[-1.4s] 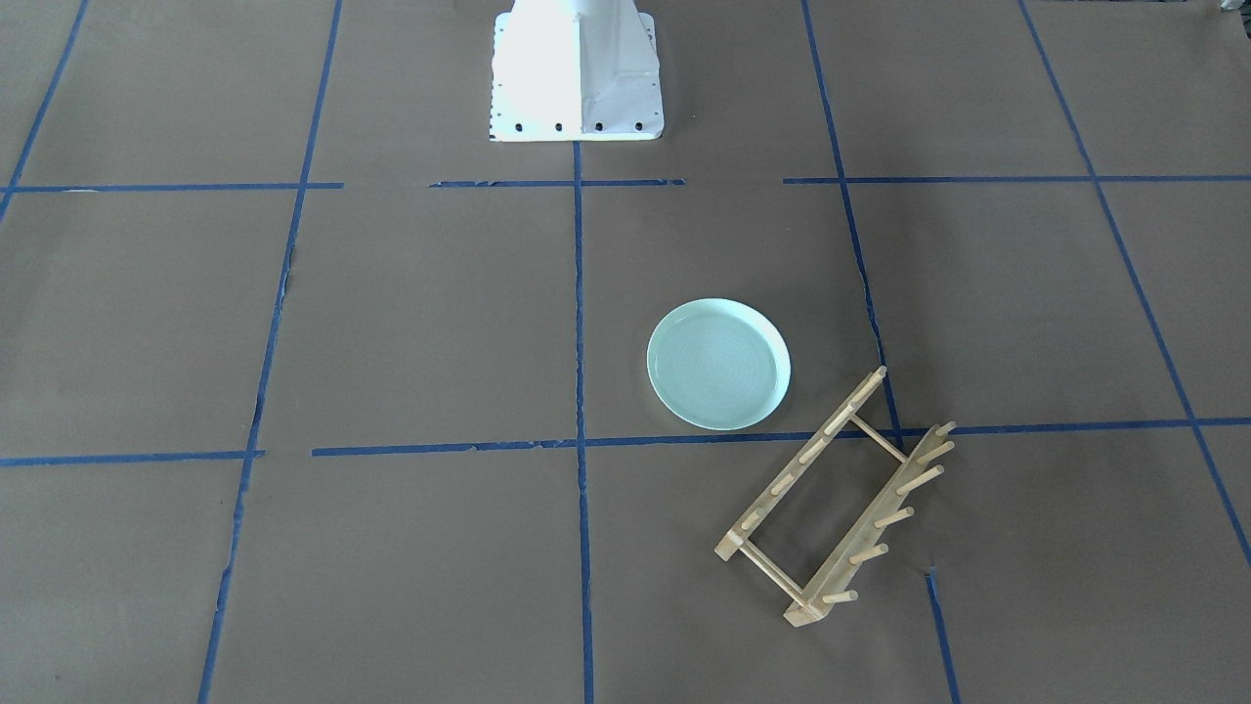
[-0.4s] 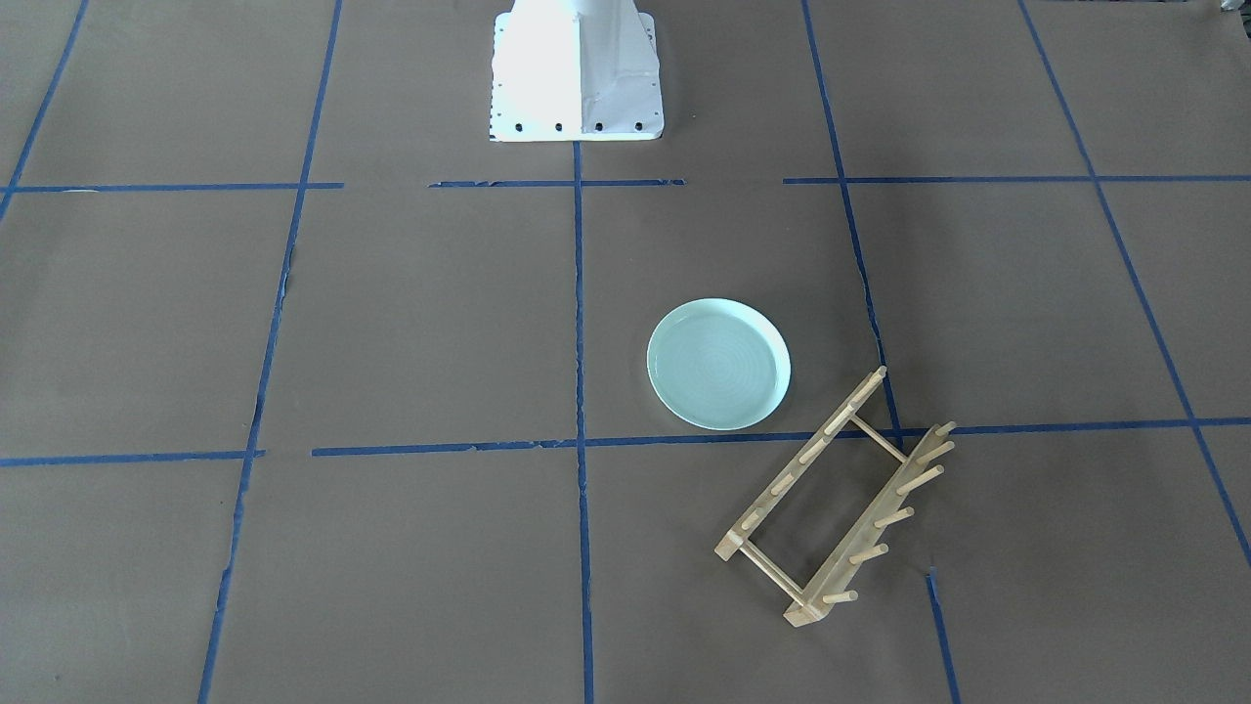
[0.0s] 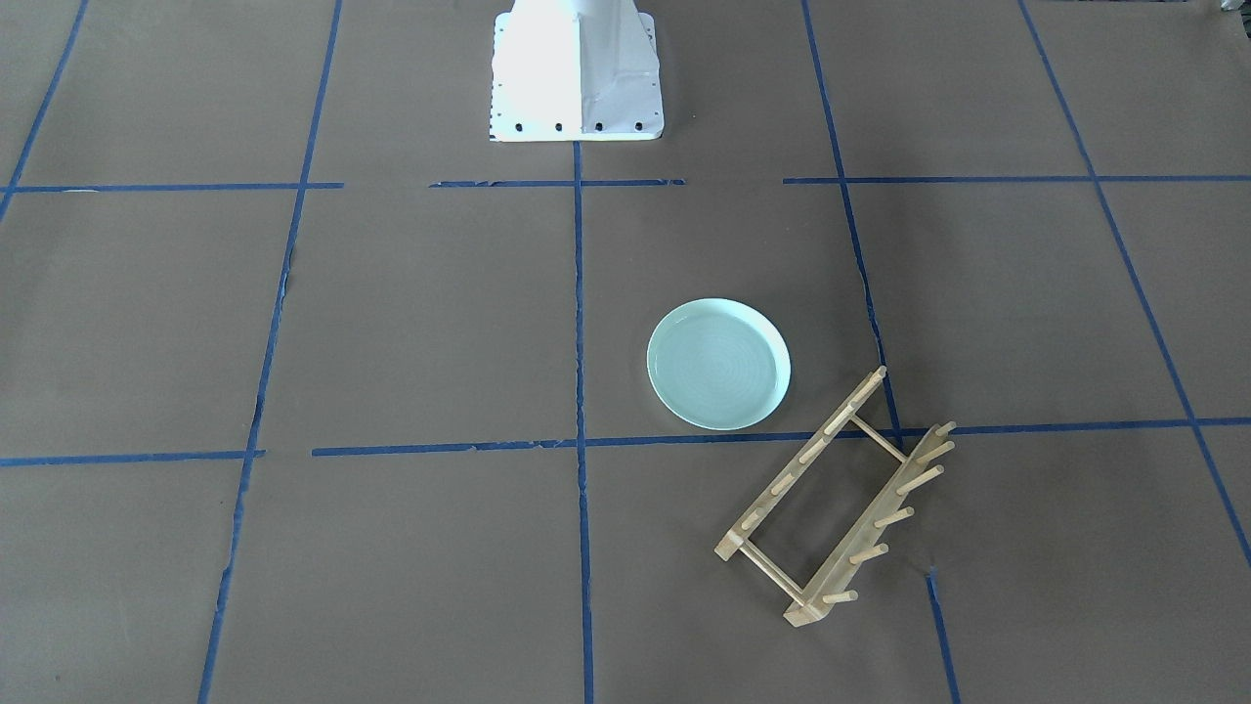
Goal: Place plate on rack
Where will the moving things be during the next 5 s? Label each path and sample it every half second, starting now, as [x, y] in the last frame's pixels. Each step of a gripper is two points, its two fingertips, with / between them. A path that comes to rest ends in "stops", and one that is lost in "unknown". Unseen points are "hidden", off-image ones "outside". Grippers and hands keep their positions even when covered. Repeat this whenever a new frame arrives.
robot's left gripper: outside outside outside [1246, 271]/[1181, 271] [1057, 292]/[996, 298] [815, 291]/[749, 307] [706, 312]/[640, 333] [687, 347]/[620, 360] [684, 362]/[624, 374] [681, 364]/[629, 373] [663, 368]/[649, 371]

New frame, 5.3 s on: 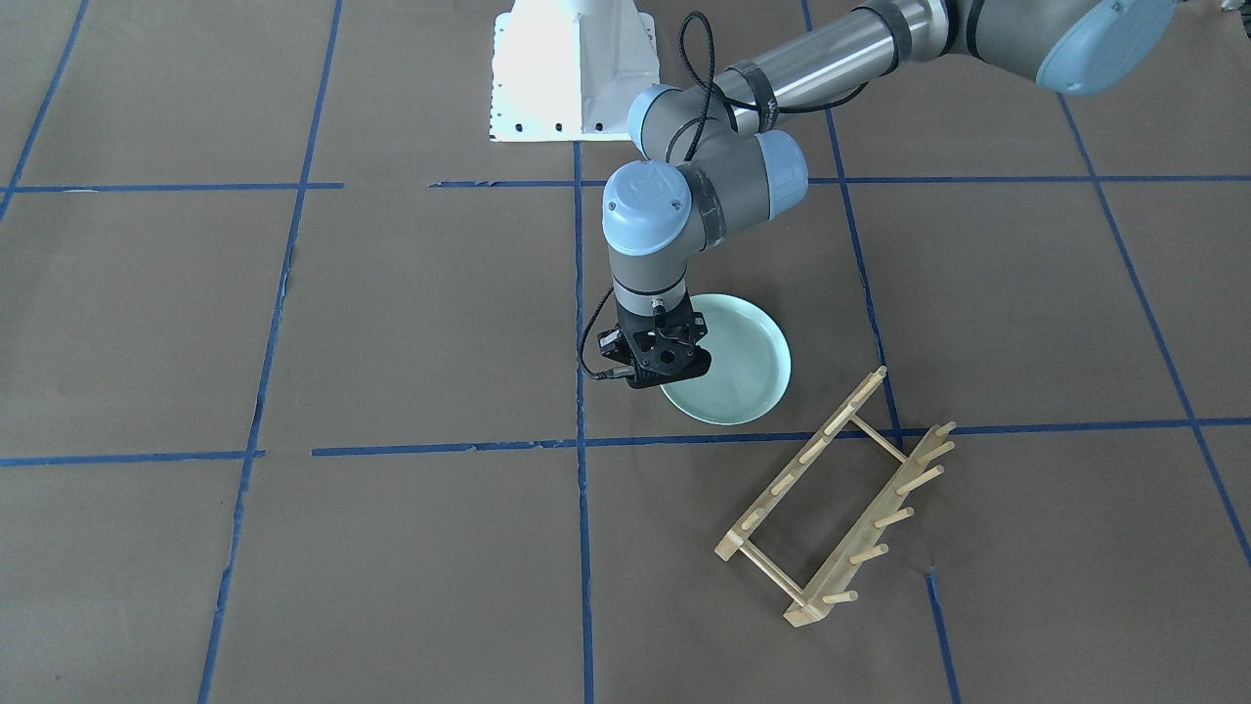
pale green plate: [719, 358] [724, 339] [768, 355] [823, 396] [849, 448] [875, 500] [864, 510] [846, 512] [835, 522] [824, 532] [819, 538]
robot's left gripper: [656, 369]/[652, 369] [651, 358]/[649, 359] [707, 331]/[705, 332] [828, 403]/[828, 404] [946, 471]/[946, 471] [914, 492]/[914, 492] [873, 491]/[874, 491] [851, 499]/[851, 499] [836, 502]/[836, 503] stops

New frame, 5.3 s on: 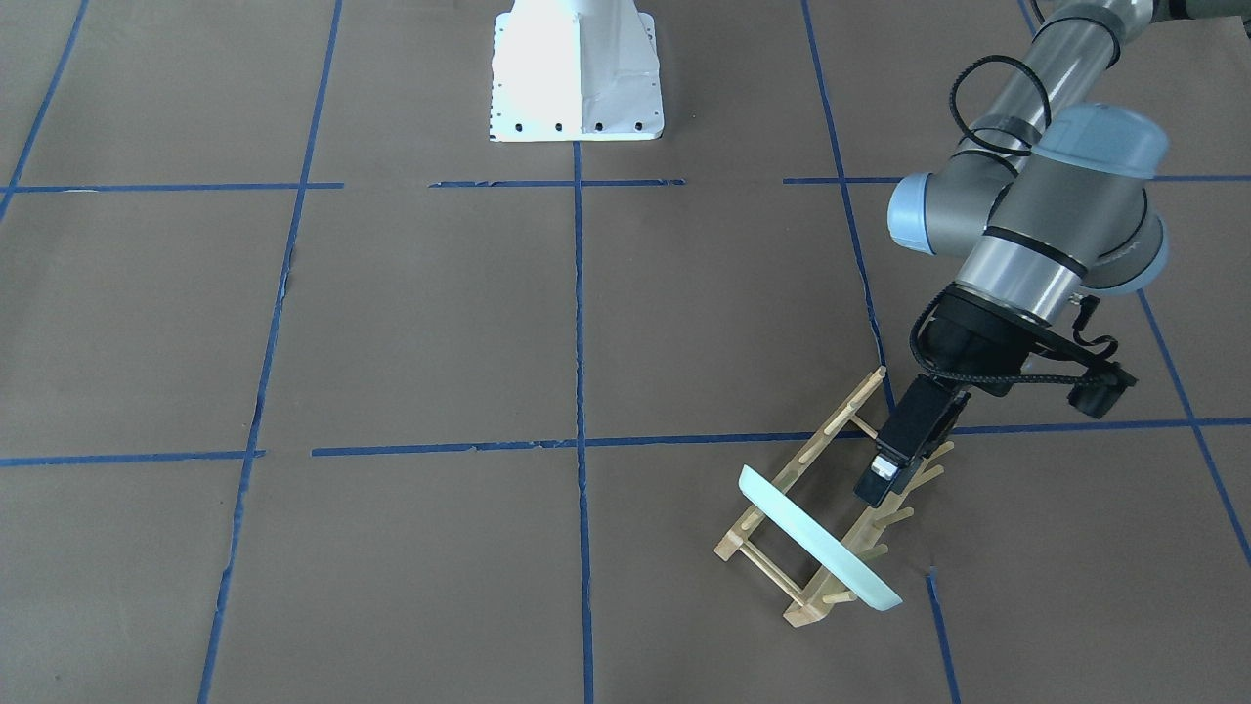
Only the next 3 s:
robot's left gripper: [886, 489]/[865, 499] [1060, 438]/[1014, 445] outside/[1175, 380] outside outside outside outside

